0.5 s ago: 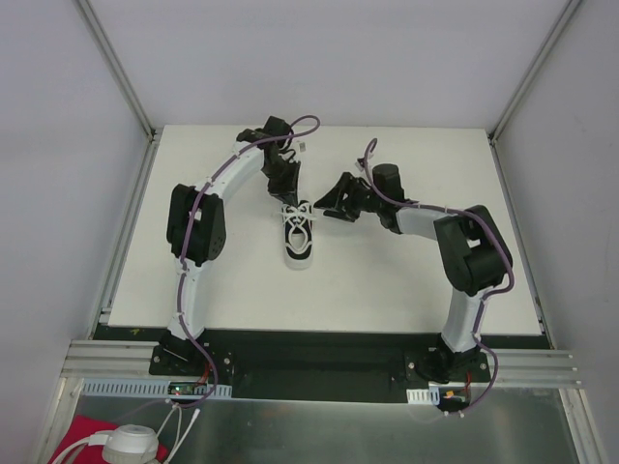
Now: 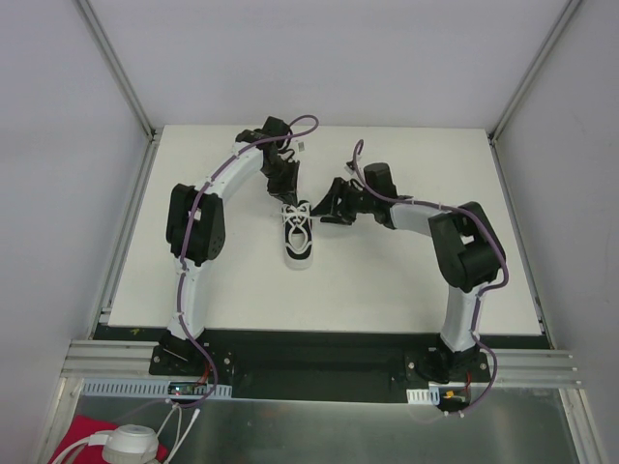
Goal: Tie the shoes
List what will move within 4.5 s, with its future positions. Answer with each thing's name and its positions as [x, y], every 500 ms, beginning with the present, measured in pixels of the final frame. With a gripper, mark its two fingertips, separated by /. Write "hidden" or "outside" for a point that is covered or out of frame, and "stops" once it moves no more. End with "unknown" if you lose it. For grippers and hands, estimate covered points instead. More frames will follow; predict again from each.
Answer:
robot's left gripper: [297, 206]/[298, 206] [297, 205]/[298, 205] [297, 206]/[297, 206] [287, 211]/[288, 211] [285, 212]/[285, 212] [281, 214]/[282, 214] [279, 215]/[280, 214] [277, 215]/[278, 215] [267, 215]/[281, 214] [232, 181]/[264, 178]
robot's right gripper: [311, 214]/[321, 219] [307, 215]/[313, 218] [310, 218]/[310, 218] [310, 218]/[310, 218] [316, 220]/[316, 220] [317, 221]/[317, 221] [318, 219]/[318, 219] [318, 219]/[318, 219] [315, 212]/[327, 220] [353, 189]/[380, 195]

